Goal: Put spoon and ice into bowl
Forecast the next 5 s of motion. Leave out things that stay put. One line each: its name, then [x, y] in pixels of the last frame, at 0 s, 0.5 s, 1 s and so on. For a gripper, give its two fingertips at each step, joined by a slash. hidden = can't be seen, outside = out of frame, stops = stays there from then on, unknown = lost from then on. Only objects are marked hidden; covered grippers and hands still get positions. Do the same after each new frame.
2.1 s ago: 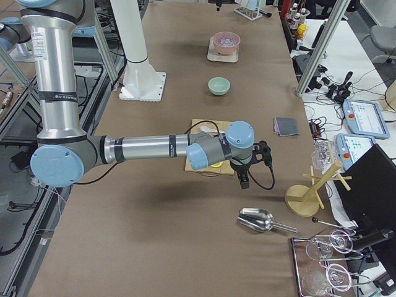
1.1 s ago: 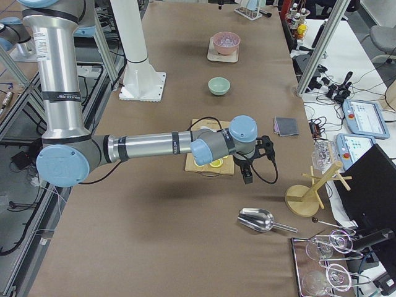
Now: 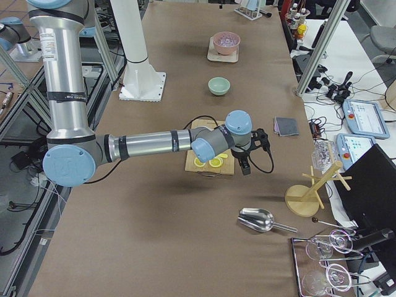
white spoon: hidden hidden hidden hidden hidden [212, 130] [212, 130] [212, 130] [214, 126] [221, 112] [225, 98]
robot's left gripper: [223, 5]/[220, 10] [223, 5]/[221, 10] [229, 7]/[227, 11] [235, 15]/[233, 20] [238, 18]/[236, 23] [238, 18]/[236, 23] [238, 18]/[236, 23] [238, 18]/[236, 23] [238, 18]/[236, 23] [238, 20]/[236, 25] [234, 28]/[231, 34]
robot's right gripper: [238, 154]/[245, 172] [236, 149]/[241, 166] [232, 134]/[234, 150] [225, 125]/[226, 138] [216, 125]/[217, 136] [214, 128]/[215, 138] [216, 127]/[216, 135] [217, 130]/[217, 132] [218, 128]/[218, 130] [228, 110]/[227, 113] [232, 90]/[231, 93]

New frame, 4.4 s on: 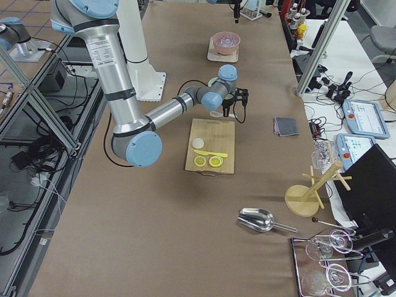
white spoon: [221, 114] [224, 100] [227, 85] [227, 83] [225, 86] [222, 88] [222, 88] [222, 88] [222, 88] hidden hidden
robot's left gripper: [238, 19]/[236, 24] [235, 27]/[232, 33] [229, 35]/[225, 40] [227, 37]/[223, 42] [227, 38]/[224, 43] [228, 40]/[225, 45] [228, 42]/[227, 44] [230, 40]/[228, 42] [229, 48]/[228, 50] [224, 71]/[223, 73] [221, 78]/[221, 82]
robot's right gripper: [226, 114]/[226, 116] [232, 92]/[231, 95] [231, 82]/[230, 84] [229, 81]/[228, 83] [227, 82]/[226, 84] [227, 81]/[225, 85] [227, 73]/[222, 83] [227, 73]/[222, 85] [230, 88]/[226, 101] [235, 108]/[234, 122] [237, 118]/[237, 132]

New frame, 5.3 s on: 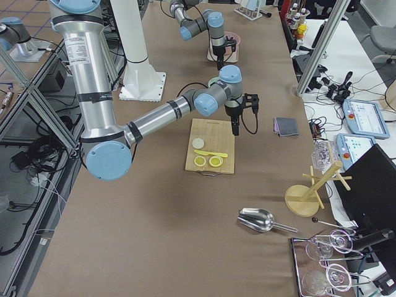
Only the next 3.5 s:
clear ice cube: [220, 70] [218, 76] [217, 82] [216, 87] stops
robot's left gripper: [222, 69]/[221, 76] [229, 41]/[226, 48] [231, 14]/[226, 21] outside/[221, 5] outside/[216, 2] outside/[216, 1] outside/[218, 0] outside
robot's right gripper: [237, 120]/[237, 135] [238, 125]/[240, 141] [243, 147]/[248, 164] [244, 166]/[250, 185] [240, 174]/[247, 195] stops

